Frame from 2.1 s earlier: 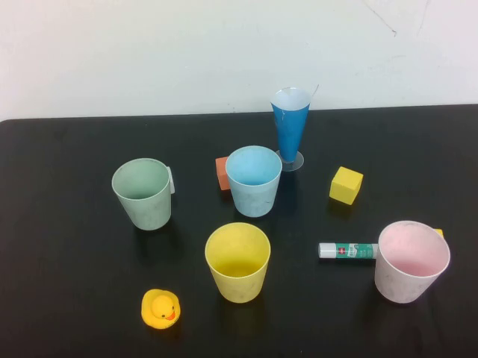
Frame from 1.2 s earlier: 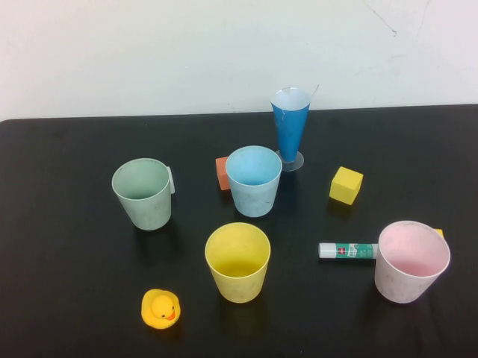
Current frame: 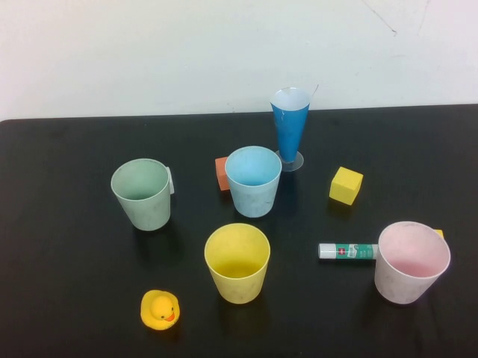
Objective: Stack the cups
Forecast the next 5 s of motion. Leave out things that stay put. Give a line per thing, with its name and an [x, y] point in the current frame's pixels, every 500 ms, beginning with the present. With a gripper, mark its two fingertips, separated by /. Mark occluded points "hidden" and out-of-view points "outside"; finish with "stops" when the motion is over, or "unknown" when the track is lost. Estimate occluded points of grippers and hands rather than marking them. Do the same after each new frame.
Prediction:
green cup: [143, 193] [143, 193] [143, 193] [145, 187] [162, 182] [223, 190] [229, 223] [238, 252] stops
pink cup: [410, 261] [410, 261] [410, 261] [410, 261] [410, 261] [410, 261] [410, 261] [410, 261] [410, 261] [350, 199] [291, 137]
robot's left gripper: outside outside [94, 172]/[100, 172] [122, 172]/[143, 171] [142, 150]/[145, 149] [220, 162]/[223, 164] [225, 192]/[230, 195] [206, 143]/[218, 149] [76, 38]/[79, 39] outside outside
robot's right gripper: outside outside outside outside outside outside outside outside [407, 285]/[409, 258] [390, 285]/[392, 274] [310, 168]/[310, 166]

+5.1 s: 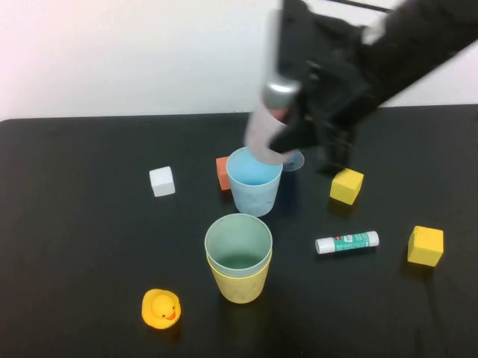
pink cup: [279, 125] [259, 150] [253, 169] [255, 172] [253, 161] [236, 155] [237, 220] [239, 237] stops
light blue cup: [254, 180] [254, 180] [254, 180] [255, 180] [253, 170] [236, 168] [238, 231] [239, 246] stops
green and white glue stick: [347, 242] [351, 252] [356, 266] [368, 293] [380, 324] hidden hidden hidden hidden hidden hidden
robot's right gripper: [279, 150]/[280, 147] [253, 178]/[253, 176] [248, 183]/[250, 170] [243, 205]/[246, 190] [246, 166]/[246, 162] [226, 219]/[226, 214] [233, 256]/[234, 244] [242, 79]/[243, 72] [426, 88]/[426, 87] outside outside

